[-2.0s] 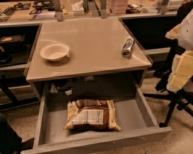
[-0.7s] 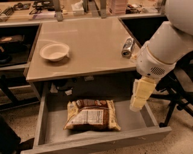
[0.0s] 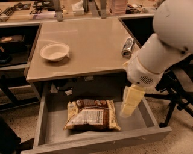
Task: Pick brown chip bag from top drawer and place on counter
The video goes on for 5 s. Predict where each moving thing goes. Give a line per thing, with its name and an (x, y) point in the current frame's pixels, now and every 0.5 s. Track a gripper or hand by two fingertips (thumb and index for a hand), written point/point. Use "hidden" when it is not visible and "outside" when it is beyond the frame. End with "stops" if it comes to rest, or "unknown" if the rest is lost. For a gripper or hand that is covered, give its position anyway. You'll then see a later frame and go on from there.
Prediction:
robot gripper: (124, 116)/(124, 66) (108, 120)/(111, 75) (99, 122)/(103, 81) (93, 124)/(98, 84) (87, 125)/(93, 87) (86, 127)/(92, 90) (87, 127)/(94, 92) (89, 131)/(96, 96) (88, 136)/(97, 101) (89, 131)/(96, 105) (90, 126)/(94, 108)
human hand: outside outside outside outside outside outside (0, 109)/(1, 102) (1, 115)/(4, 108) (0, 118)/(1, 113) outside outside

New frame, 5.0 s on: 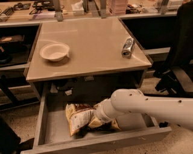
brown chip bag: (91, 118) (91, 115) (95, 107) (100, 99) (103, 87) (102, 72) (98, 58) (98, 55) (95, 53) (92, 47) (90, 46)
robot gripper: (90, 126)/(94, 108) (91, 120)/(95, 106) (95, 112)/(99, 99) (99, 103)/(103, 90) (102, 92)/(105, 79) (100, 77)/(104, 64) (96, 63)/(100, 51) (96, 61)/(99, 48) (93, 58)/(96, 45) (90, 51)/(94, 40) (88, 50)/(92, 38)

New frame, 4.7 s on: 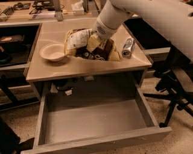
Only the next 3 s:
brown chip bag: (90, 45) (90, 46) (89, 46) (90, 47) (90, 48) (92, 48) (92, 51)
robot gripper: (89, 50)/(93, 38) (88, 50)/(92, 38) (87, 50)/(91, 39) (88, 51)/(92, 40) (88, 52)/(92, 41) (88, 52)/(94, 38) (83, 56)/(97, 34)

